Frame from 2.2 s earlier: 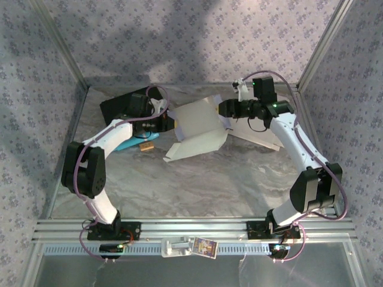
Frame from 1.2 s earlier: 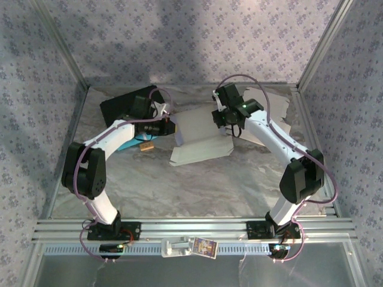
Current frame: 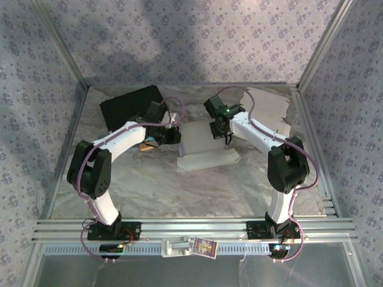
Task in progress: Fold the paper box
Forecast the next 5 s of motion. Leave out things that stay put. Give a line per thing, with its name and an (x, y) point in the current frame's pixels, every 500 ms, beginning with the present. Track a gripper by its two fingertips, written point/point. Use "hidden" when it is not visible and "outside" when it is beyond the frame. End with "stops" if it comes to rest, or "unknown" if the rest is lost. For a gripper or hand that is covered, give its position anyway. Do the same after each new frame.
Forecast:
lavender paper box: (205, 143) (205, 147) (204, 150) stops
robot's left gripper: (180, 140)/(180, 140) (179, 149)/(179, 149) (179, 148)/(179, 148) (179, 148)/(180, 148) (180, 146)/(180, 146) (181, 146)/(181, 146) (181, 146)/(181, 146) (180, 145)/(183, 145) (182, 145)/(184, 145) (183, 145)/(183, 145) (178, 147)/(178, 147)
robot's right gripper: (224, 131)/(224, 131) (222, 143)/(225, 143) (222, 146)/(225, 146) (222, 142)/(226, 141) (225, 138)/(225, 138) (227, 139)/(227, 139) (226, 139)/(226, 139) (226, 141)/(227, 141) (227, 142)/(227, 142) (227, 143)/(227, 143) (224, 144)/(225, 144)

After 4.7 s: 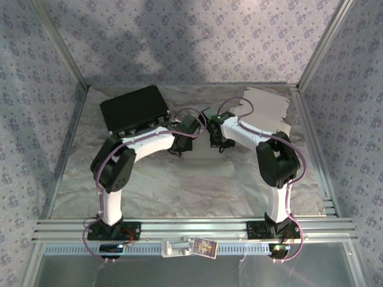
lavender paper box: (204, 150) (203, 150) (202, 149) (201, 149) (200, 149) (198, 149) (197, 149) (197, 148) (200, 140) (213, 153) (210, 154)
robot's left gripper: (181, 146)/(181, 146) (178, 146)/(178, 146) (176, 146)/(176, 146) (171, 146)/(177, 146) (174, 146)/(175, 146) (167, 146)/(176, 146) (169, 145)/(178, 145) (173, 144)/(178, 145) (158, 127)/(170, 124) (154, 154)/(160, 152) (174, 160)/(179, 158)
robot's right gripper: (226, 144)/(226, 144) (224, 144)/(224, 144) (222, 144)/(223, 144) (222, 144)/(222, 144) (221, 145)/(221, 145) (220, 145)/(221, 145) (221, 145)/(221, 145) (221, 145)/(221, 145) (226, 147)/(226, 147) (227, 170)/(227, 170) (219, 173)/(223, 178)

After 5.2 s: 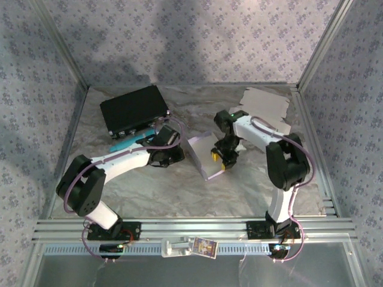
lavender paper box: (209, 155) (209, 157) (209, 157) (209, 156) (206, 155) (199, 155) (200, 155) (201, 152) stops
robot's left gripper: (176, 159)/(181, 157) (177, 154)/(183, 151) (179, 152)/(185, 148) (177, 149)/(183, 145) (154, 151)/(162, 147) (146, 161)/(154, 158) (149, 157)/(158, 156) (158, 150)/(167, 152) (164, 140)/(174, 143) (167, 138)/(174, 140) (171, 134)/(175, 135)
robot's right gripper: (217, 161)/(223, 169) (197, 139)/(207, 142) (186, 145)/(194, 144) (188, 143)/(190, 143) (196, 132)/(196, 132) (203, 129)/(203, 129) (204, 131)/(205, 134) (217, 113)/(224, 120) (231, 138)/(239, 137) (223, 129)/(230, 125) (221, 127)/(225, 125)

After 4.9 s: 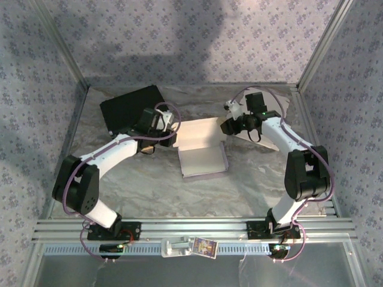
lavender paper box: (200, 149) (200, 147) (200, 146) (200, 146) (198, 144) (196, 139) (197, 135) (197, 131) stops
robot's left gripper: (170, 136)/(174, 137) (173, 133)/(175, 133) (174, 133)/(174, 133) (174, 133)/(174, 133) (174, 132)/(174, 132) (172, 125)/(172, 125) (175, 117)/(175, 117) (176, 119)/(176, 119) (177, 118)/(177, 118) (176, 116)/(176, 116) (175, 122)/(175, 122)
robot's right gripper: (221, 127)/(225, 124) (222, 127)/(225, 126) (224, 127)/(225, 126) (222, 127)/(224, 126) (221, 127)/(222, 127) (218, 121)/(218, 121) (219, 113)/(219, 113) (219, 117)/(219, 117) (219, 118)/(219, 118) (218, 116)/(218, 116) (217, 119)/(217, 119)

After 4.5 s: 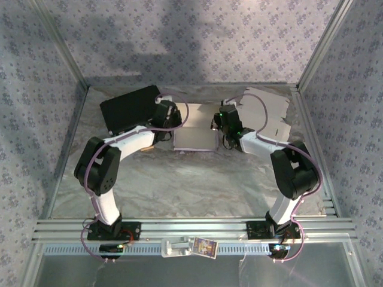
lavender paper box: (196, 128) (198, 128) (200, 128) (202, 129) (202, 130) (203, 130) (202, 133) stops
robot's left gripper: (176, 116)/(176, 116) (175, 122)/(175, 122) (178, 124)/(178, 124) (180, 126)/(180, 126) (179, 126)/(179, 126) (179, 126)/(180, 126) (175, 140)/(183, 141) (163, 139)/(173, 136) (176, 136)/(184, 131) (182, 138)/(187, 135) (184, 140)/(186, 139)
robot's right gripper: (218, 116)/(218, 116) (217, 119)/(218, 119) (216, 126)/(226, 131) (215, 117)/(219, 128) (209, 109)/(210, 116) (208, 116)/(208, 117) (211, 131)/(211, 131) (212, 137)/(212, 137) stops

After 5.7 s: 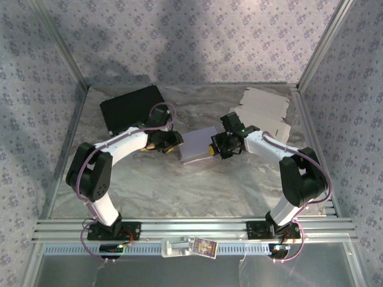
lavender paper box: (199, 145) (200, 145) (200, 145) (200, 145) (200, 146) (199, 148) (197, 149) (196, 160) (195, 162) (194, 158) (191, 153)
robot's left gripper: (173, 148)/(181, 143) (176, 154)/(181, 151) (176, 153)/(180, 150) (175, 152)/(180, 150) (174, 152)/(179, 150) (174, 151)/(179, 149) (175, 152)/(176, 151) (172, 163)/(174, 163) (172, 163)/(173, 163) (170, 163)/(170, 163) (167, 162)/(168, 161)
robot's right gripper: (211, 151)/(211, 151) (215, 144)/(221, 153) (220, 131)/(227, 134) (214, 141)/(219, 141) (217, 140)/(223, 141) (214, 143)/(221, 143) (215, 147)/(218, 148) (215, 162)/(221, 163) (216, 153)/(226, 158) (205, 154)/(214, 160) (196, 147)/(201, 152)

